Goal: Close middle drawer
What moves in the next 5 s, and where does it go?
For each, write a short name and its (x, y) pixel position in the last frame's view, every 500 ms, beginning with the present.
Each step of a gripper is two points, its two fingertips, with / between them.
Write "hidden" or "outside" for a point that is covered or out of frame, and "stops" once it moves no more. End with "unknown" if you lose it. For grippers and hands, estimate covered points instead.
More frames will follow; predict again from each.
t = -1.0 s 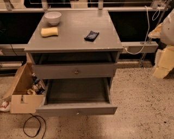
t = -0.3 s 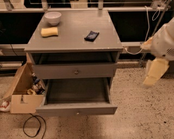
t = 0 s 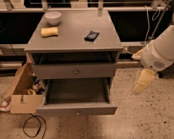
robot gripper: (132, 57)/(134, 93) (125, 63)/(127, 98) (122, 68)/(123, 101) (117, 75)/(116, 107) (111, 86)/(108, 110) (103, 97)/(101, 112) (99, 105)/(98, 112) (97, 110)/(98, 112) (97, 111)/(98, 113) (97, 112)/(97, 113) (96, 110)/(96, 112)

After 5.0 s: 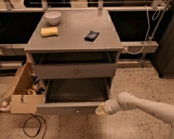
gray wooden drawer with knob: (77, 95) (77, 93) (78, 91) (78, 89) (78, 88) (78, 86) (78, 84) (78, 83) stops
robot gripper: (96, 110)/(96, 112) (94, 107)/(94, 109) (93, 103)/(93, 105) (92, 100)/(92, 102) (90, 99)/(90, 101) (89, 97)/(89, 99) (90, 93)/(90, 95) (91, 91)/(91, 93) (92, 90)/(93, 91) (94, 90)/(94, 91) (95, 90)/(95, 91)

